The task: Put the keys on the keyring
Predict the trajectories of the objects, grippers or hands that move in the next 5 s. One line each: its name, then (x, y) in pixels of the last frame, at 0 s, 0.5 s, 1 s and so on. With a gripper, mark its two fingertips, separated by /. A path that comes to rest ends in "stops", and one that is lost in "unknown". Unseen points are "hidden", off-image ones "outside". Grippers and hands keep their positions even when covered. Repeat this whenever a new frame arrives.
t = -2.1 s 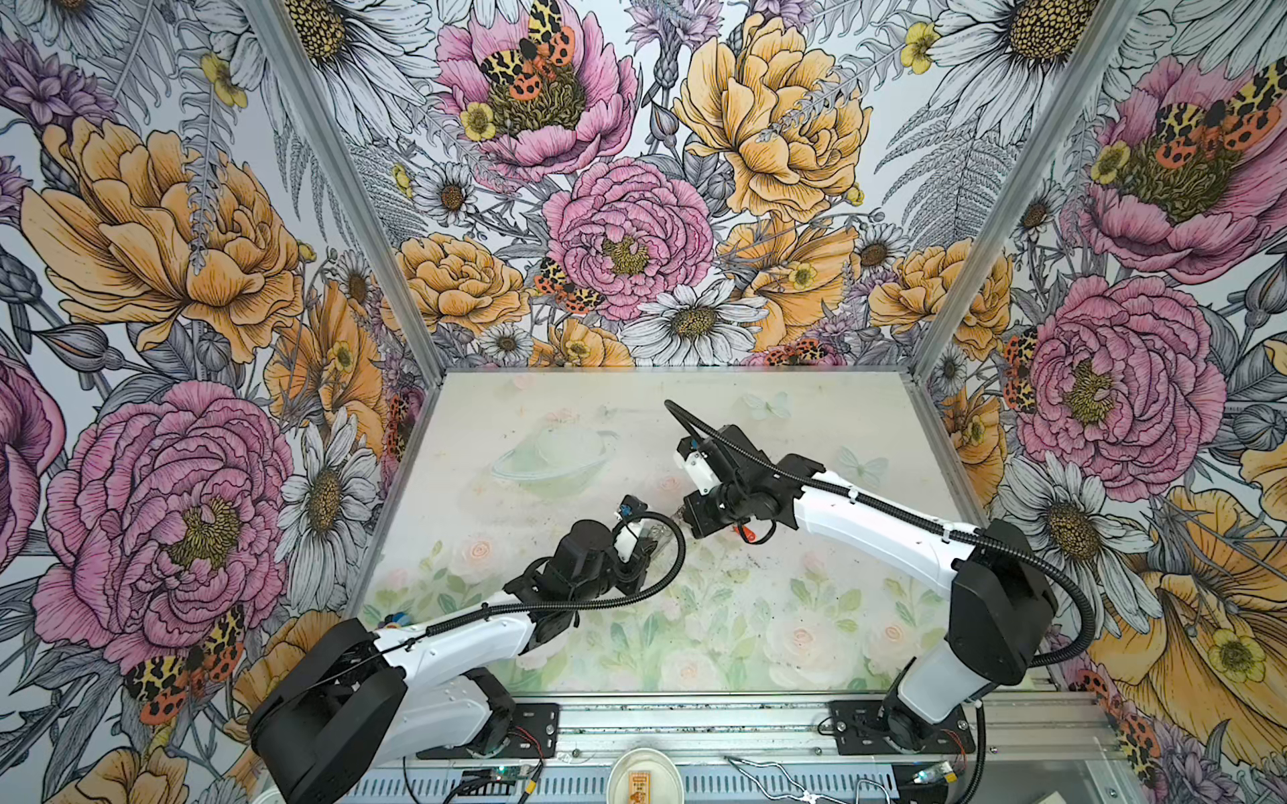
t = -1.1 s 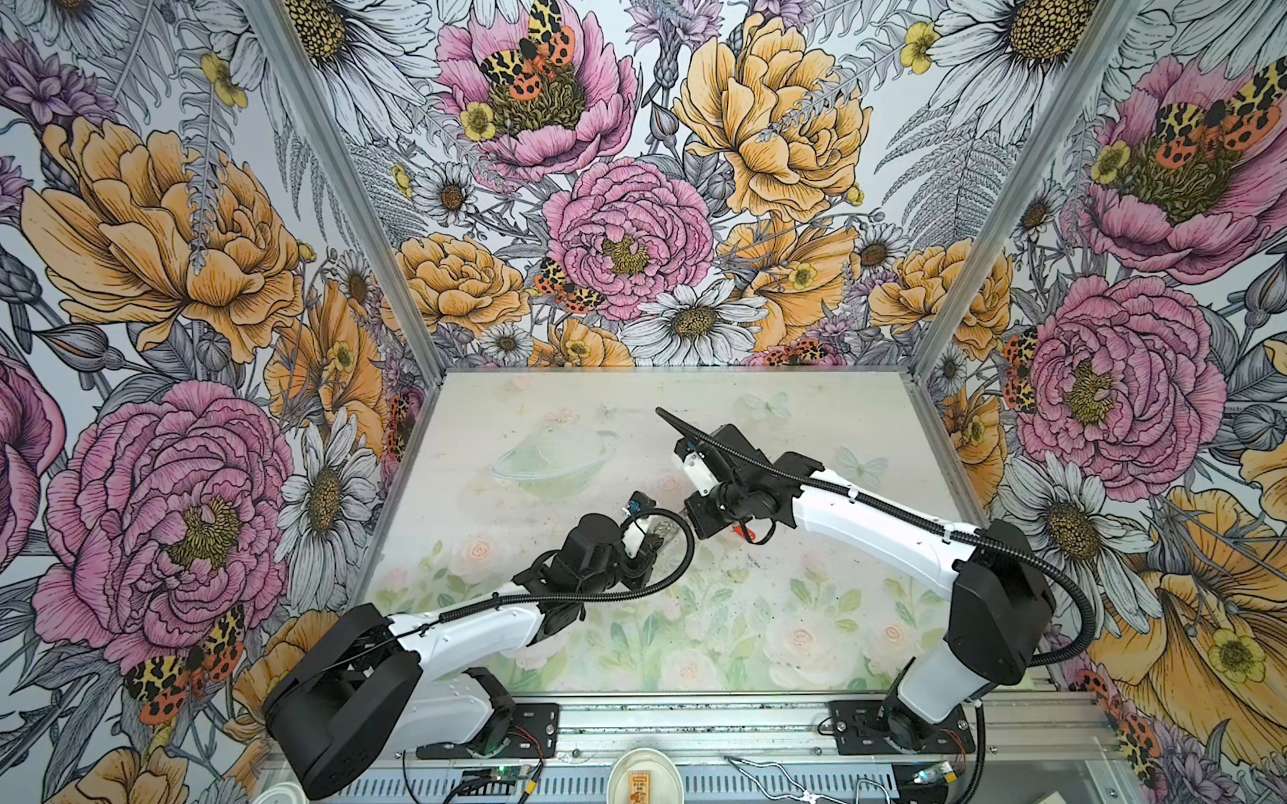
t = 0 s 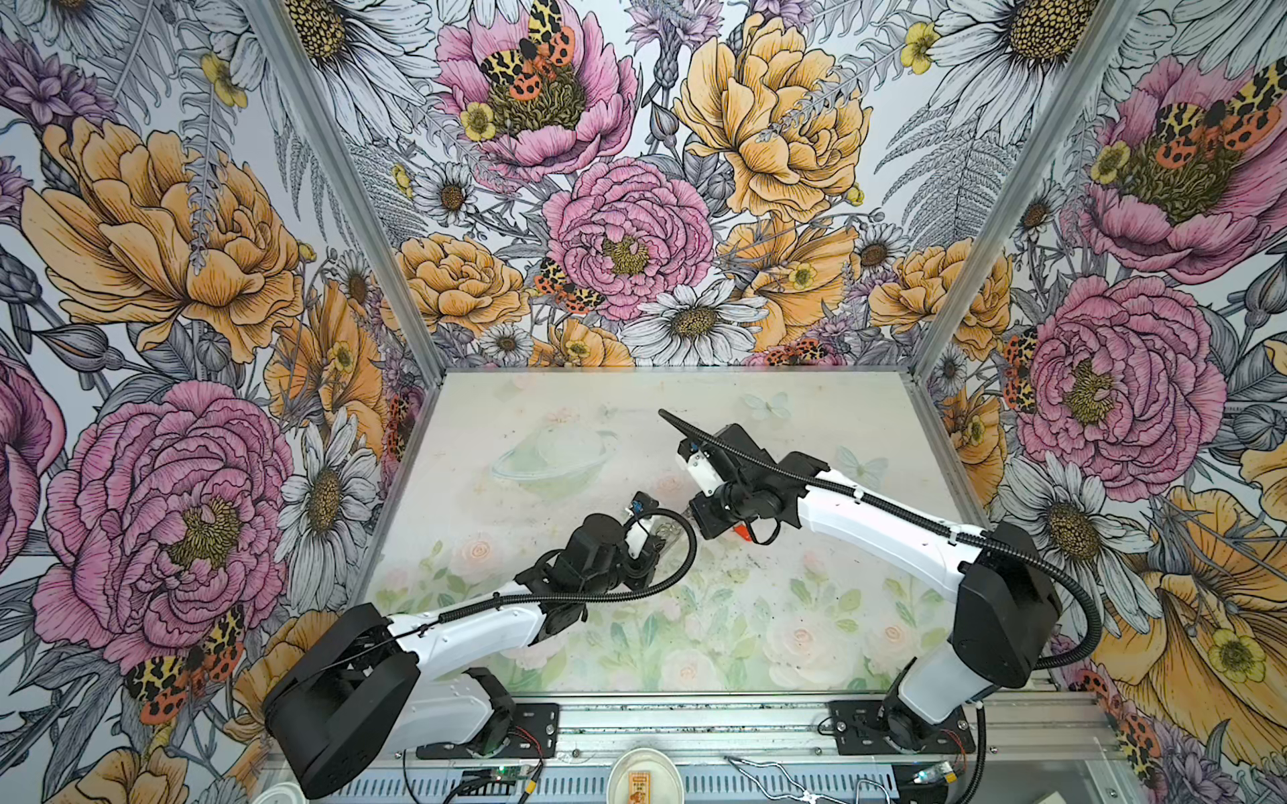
metal keyring holder with wire rings: (672, 535) (674, 535) (672, 531) (668, 527) (664, 515) (666, 507) (668, 505) (670, 507) (674, 507) (676, 511) (671, 519)
robot's right gripper: (697, 513)/(698, 512) (703, 496)/(712, 491) (702, 516)/(713, 510) (699, 511)/(712, 505) (691, 492)/(699, 495) (681, 474)/(686, 478) (677, 476)/(680, 479) (676, 474)/(680, 478) (680, 472)/(682, 473) (689, 477)/(689, 477) (683, 486)/(684, 487)

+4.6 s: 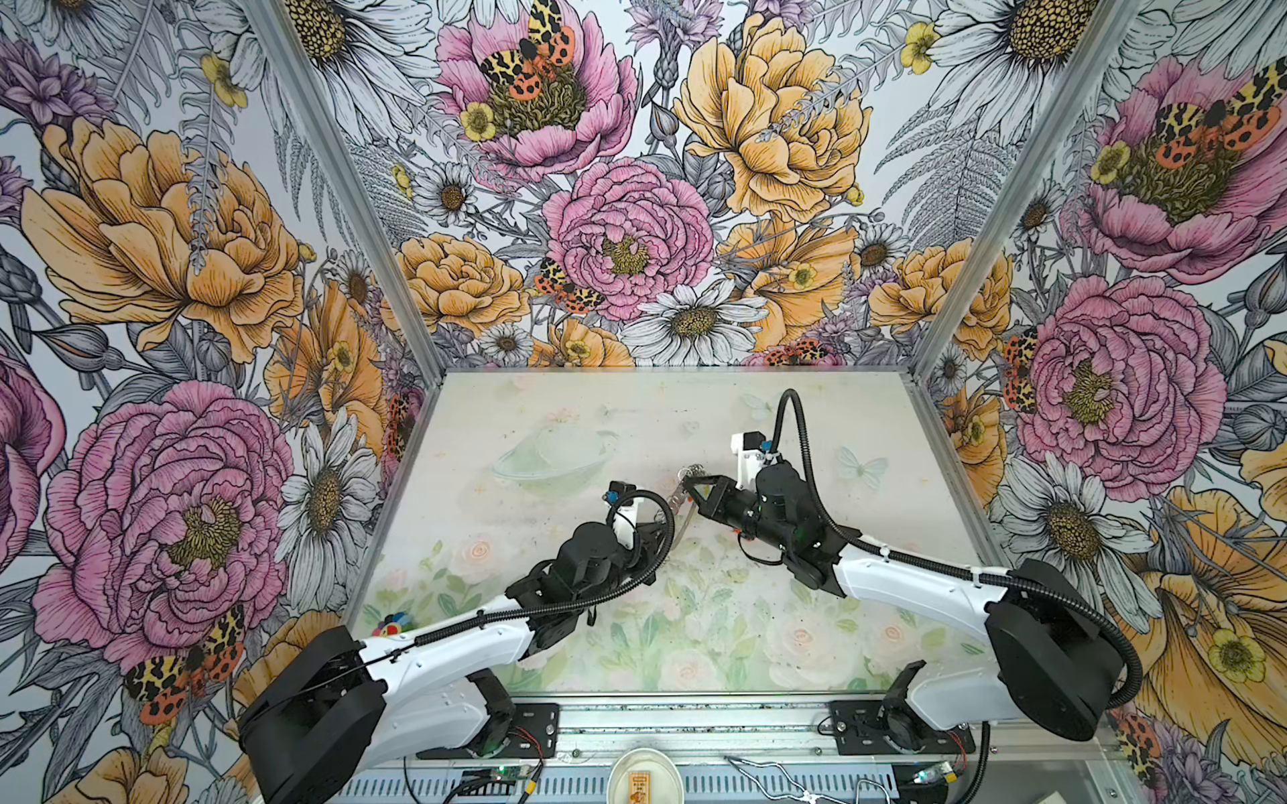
metal keyring holder with wire rings: (674, 515) (670, 521) (667, 527) (667, 530) (674, 535) (677, 543) (676, 552) (683, 562) stops
green-headed key: (702, 490) hidden hidden hidden (696, 500) (685, 505) (666, 513) (666, 519) hidden hidden hidden
robot's left gripper: (663, 525)/(665, 526) (656, 528)/(658, 529) (657, 532)/(659, 533) (657, 535)/(660, 537) (656, 531)/(671, 541) (636, 505)/(653, 515) (661, 520)/(670, 528) (664, 522)/(668, 526) (671, 530)/(674, 533) stops
robot's right gripper: (688, 480)/(688, 480) (684, 487)/(685, 487) (686, 491)/(686, 491) (688, 495)/(689, 495) (688, 493)/(688, 493) (682, 501)/(683, 500) (675, 511)/(675, 511) (676, 525)/(676, 525) (676, 530)/(676, 529) (678, 533)/(678, 533) (682, 513)/(687, 502)

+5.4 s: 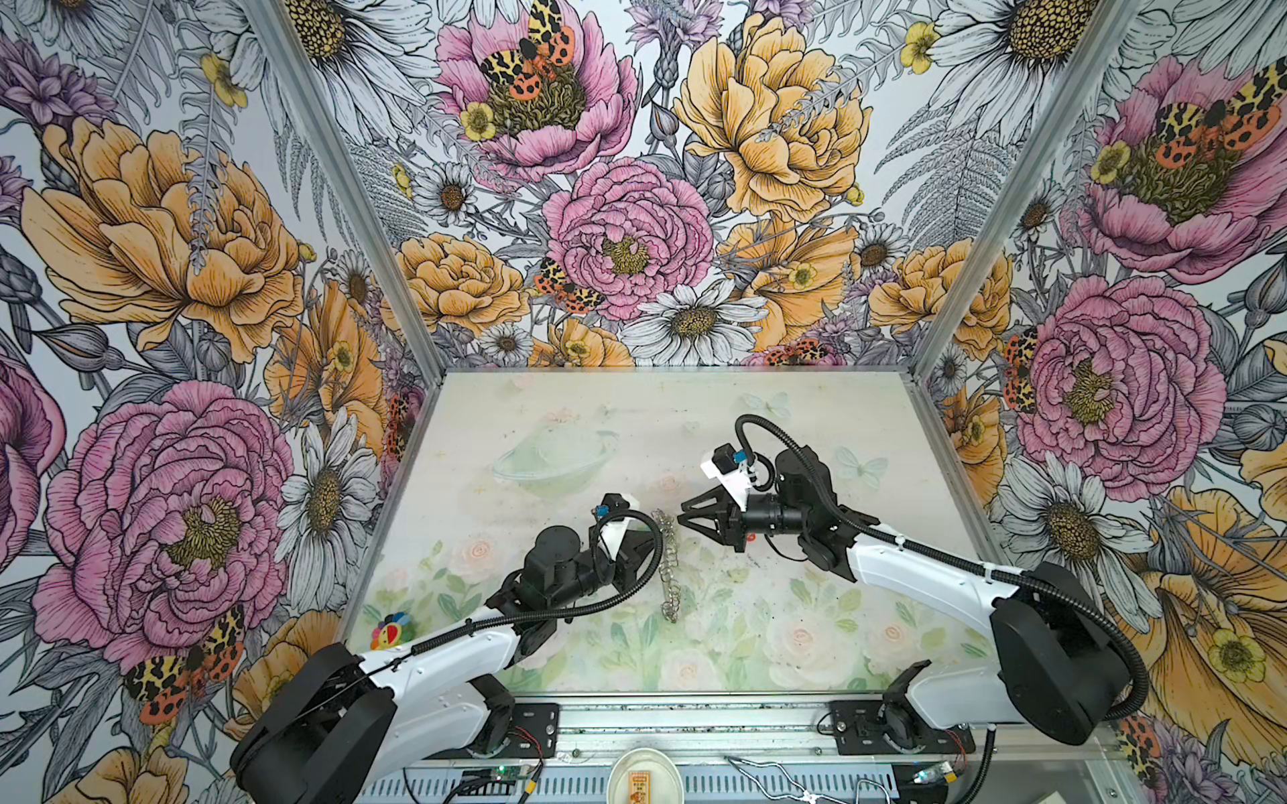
robot's right gripper: (679, 518)/(682, 508) (676, 530)/(678, 522) (672, 528)/(673, 524) (671, 528)/(671, 527) (672, 528)/(672, 528) (680, 531)/(680, 531) (677, 544)/(677, 543) stops

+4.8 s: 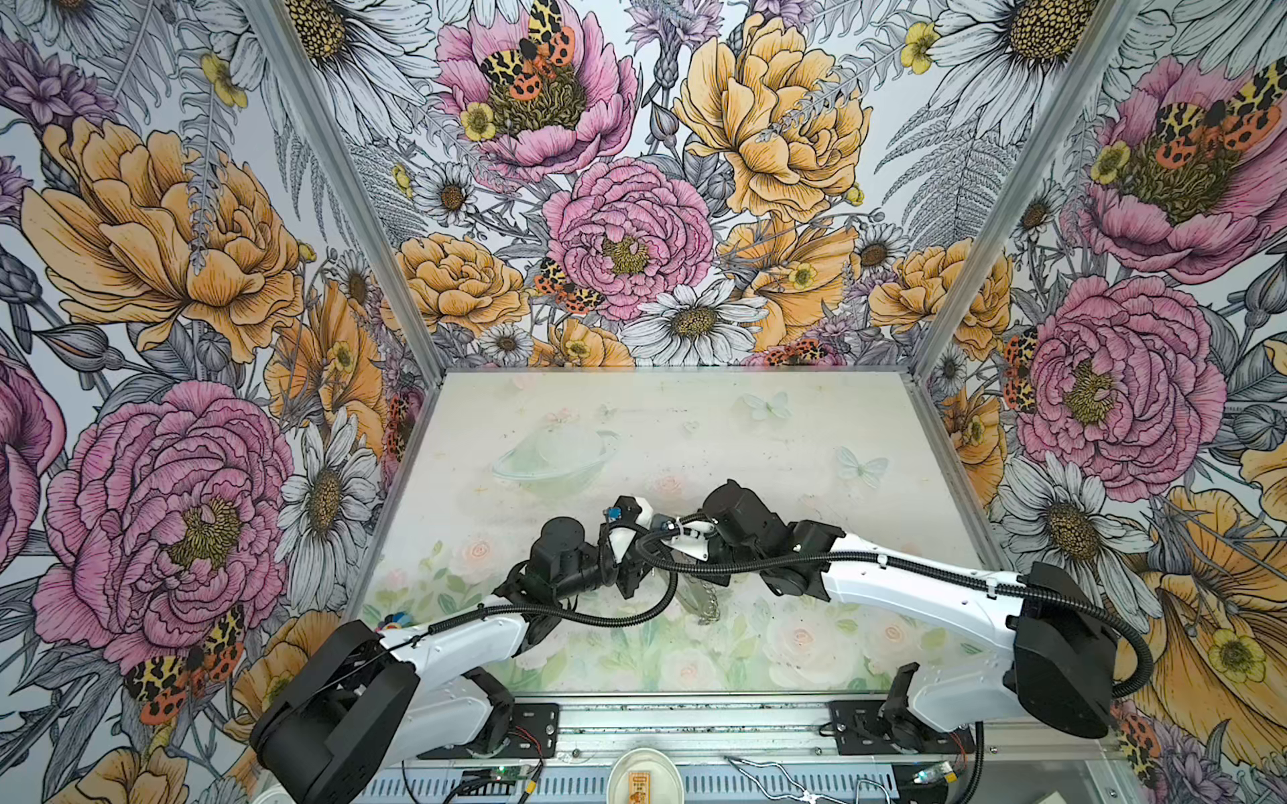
robot's right gripper: (678, 543)/(678, 542) (681, 544)/(681, 543) (679, 543)/(679, 542) (682, 541)/(682, 539) (702, 539)/(706, 525) (692, 552)/(693, 543) (691, 551)/(691, 549) (689, 540)/(689, 539) stops

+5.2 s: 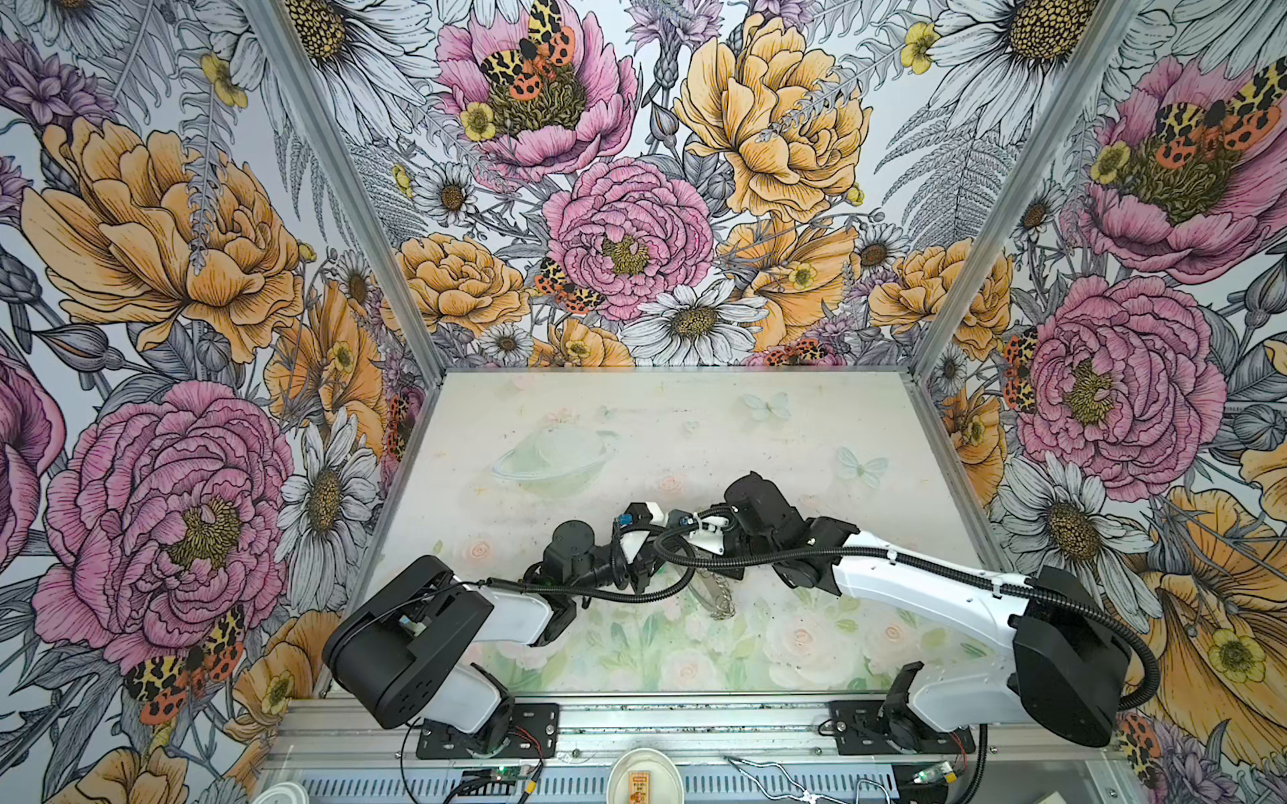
robot's right gripper: (689, 540)/(689, 539) (689, 539)/(689, 539) (694, 540)/(698, 528) (706, 562)/(725, 544) (714, 573)/(720, 568) (709, 572)/(713, 569) (702, 574)/(708, 568) (715, 556)/(727, 539) (711, 539)/(717, 529) (703, 544)/(705, 538) (701, 548)/(701, 545)

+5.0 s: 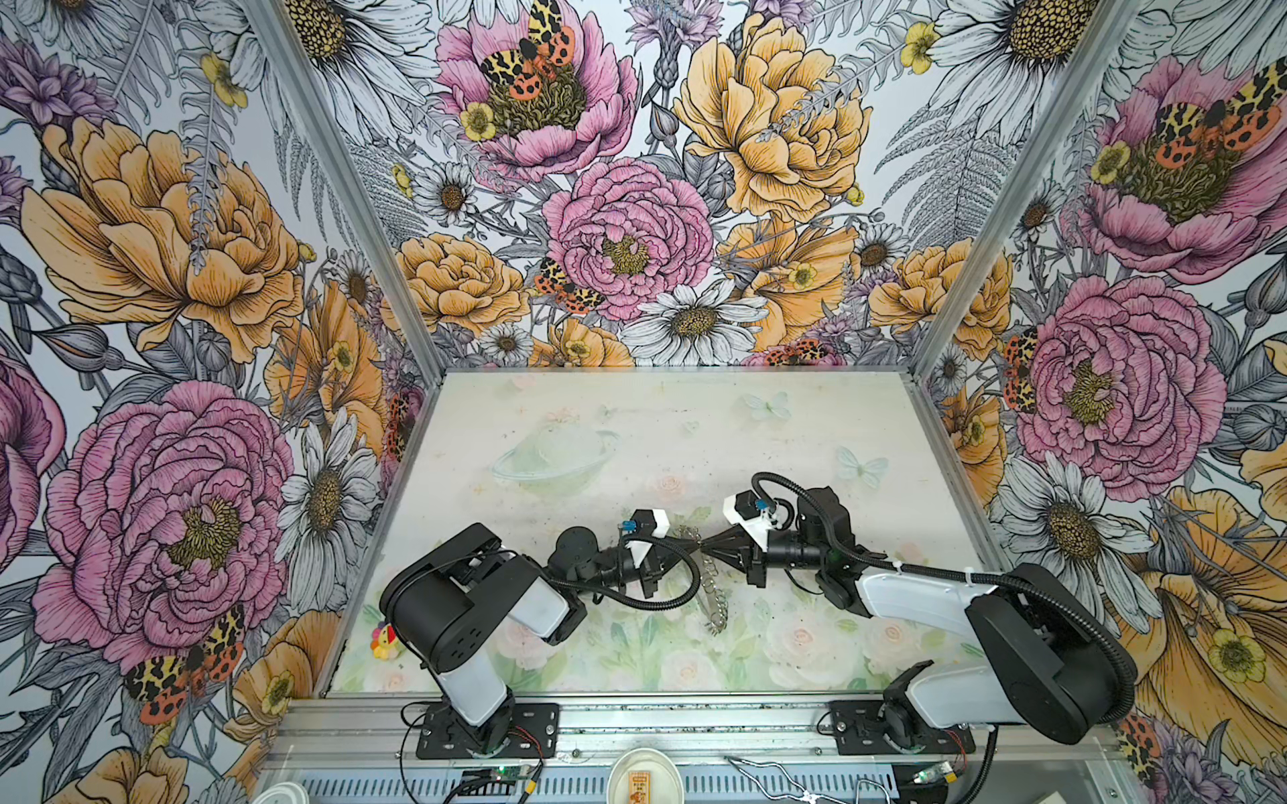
robot's right gripper: (701, 548)/(701, 545) (695, 548)/(695, 547) (705, 550)/(705, 549) (702, 554)/(702, 554) (701, 556)/(701, 555) (702, 554)/(702, 554) (716, 525)/(721, 516) (753, 516)/(762, 514) (727, 512)/(739, 511) stops

